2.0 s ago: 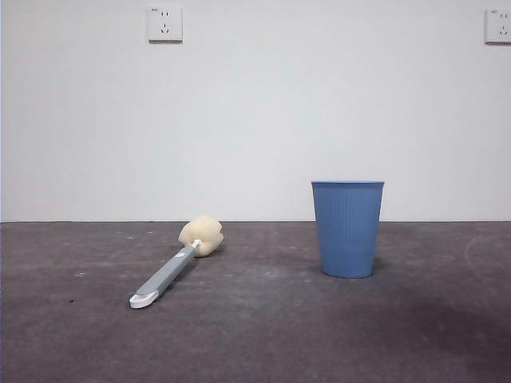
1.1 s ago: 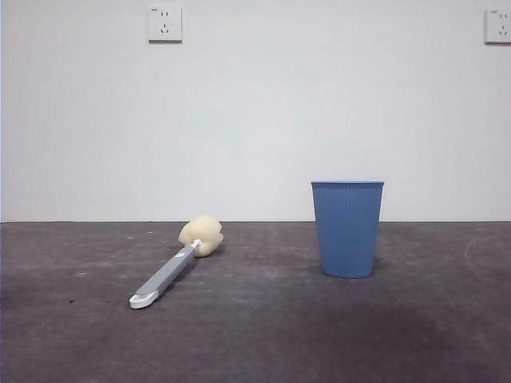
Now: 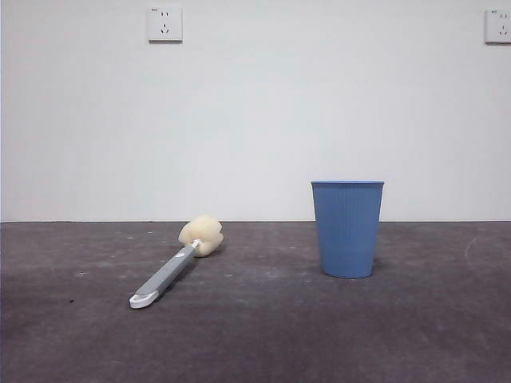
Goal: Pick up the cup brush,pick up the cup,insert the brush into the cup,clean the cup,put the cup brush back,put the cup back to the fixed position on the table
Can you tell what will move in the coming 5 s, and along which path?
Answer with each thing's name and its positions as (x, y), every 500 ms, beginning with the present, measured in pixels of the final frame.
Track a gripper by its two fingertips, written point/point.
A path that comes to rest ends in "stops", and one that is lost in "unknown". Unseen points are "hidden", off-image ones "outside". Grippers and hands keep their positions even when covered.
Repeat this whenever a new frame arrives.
cup brush with gray handle and sponge head: (179, 260) (179, 260) (179, 260) (179, 260) (180, 256) (174, 198) (142, 85) (122, 66) (119, 71) (118, 72) (121, 76)
blue ribbed plastic cup: (347, 228) (347, 228) (347, 228) (347, 228) (347, 228) (347, 228) (347, 228) (347, 228) (347, 228) (347, 228) (357, 206)
left gripper: outside (3, 45)/(28, 37) (114, 218)/(187, 218) (121, 281)/(189, 286) (131, 285)/(161, 291) (124, 219)/(140, 228) (79, 104)/(94, 109) (51, 85)/(64, 88) (44, 89)/(57, 93) (43, 90)/(56, 93) (33, 94)/(44, 98)
right gripper: outside outside outside outside outside outside (428, 122)/(471, 145) (340, 190)/(413, 207) (323, 215)/(389, 226) (314, 215)/(373, 224) (323, 198)/(380, 197)

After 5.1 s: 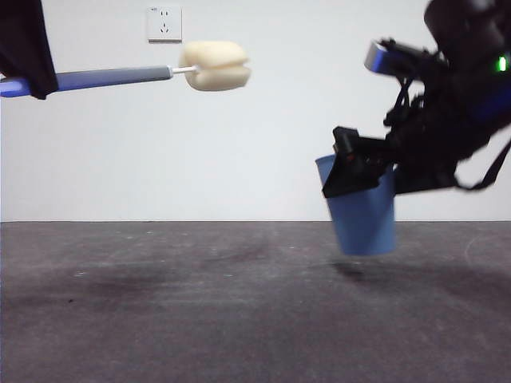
cup brush with gray handle and sponge head: (121, 77) (143, 125) (173, 154) (200, 162) (193, 176) (174, 175) (204, 173) (217, 189) (150, 179) (106, 139) (126, 112)
blue ribbed plastic cup: (359, 203) (392, 182) (395, 170) (376, 179) (355, 189) (364, 187) (361, 186) (362, 186) (366, 186) (385, 175) (406, 117)
left gripper: (32, 94)/(42, 99) (12, 138)/(20, 143) (27, 166)/(35, 171) (69, 171)/(77, 176) (71, 175)/(78, 180) (27, 171)/(35, 175) (83, 172)/(90, 177) (103, 197)/(108, 202) (0, 186)/(2, 190) outside (21, 121)/(27, 125)
right gripper: (324, 195)/(382, 193) (366, 203)/(405, 182) (382, 209)/(413, 189) (374, 223)/(385, 196) (362, 238)/(345, 202) (370, 235)/(355, 199) (369, 235)/(353, 199) (367, 235)/(353, 199) (366, 235)/(359, 201) (370, 218)/(392, 191) (367, 134)/(416, 110)

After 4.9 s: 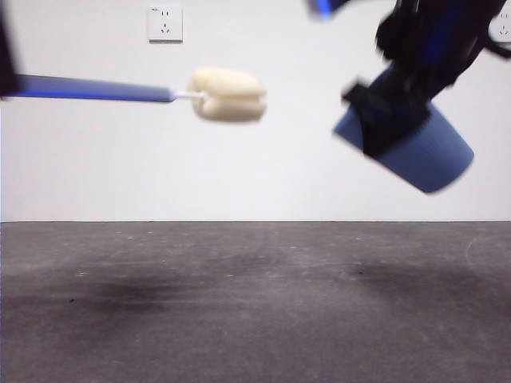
cup brush with gray handle and sponge head: (116, 90) (164, 197) (183, 255) (184, 260) stops
blue ribbed plastic cup: (405, 132) (412, 57) (411, 28) (376, 69) (368, 183) (353, 229) stops
left gripper: (0, 96)/(3, 100) (104, 218)/(120, 224) (147, 283)/(168, 290) (121, 293)/(177, 293) (109, 171)/(170, 160) (91, 113)/(151, 95) (90, 114)/(150, 96) (83, 123)/(139, 108) (90, 128)/(123, 121) (109, 120)/(117, 123) (109, 120)/(117, 123)
right gripper: (367, 156)/(411, 128) (367, 49)/(434, 43) (363, 6)/(440, 11) (332, 55)/(409, 63) (330, 174)/(394, 180) (319, 219)/(379, 223) (319, 218)/(385, 222) (344, 186)/(418, 205) (394, 121)/(447, 150) (422, 90)/(429, 100) (424, 94)/(432, 104)

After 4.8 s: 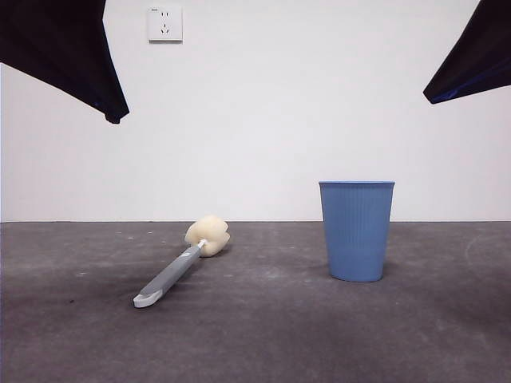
right gripper: (424, 94)/(432, 104) (424, 94)/(432, 104) (424, 94)/(432, 104) (424, 94)/(432, 104) (424, 94)/(432, 104) (425, 94)/(433, 104) (454, 85)/(461, 95) outside outside outside outside

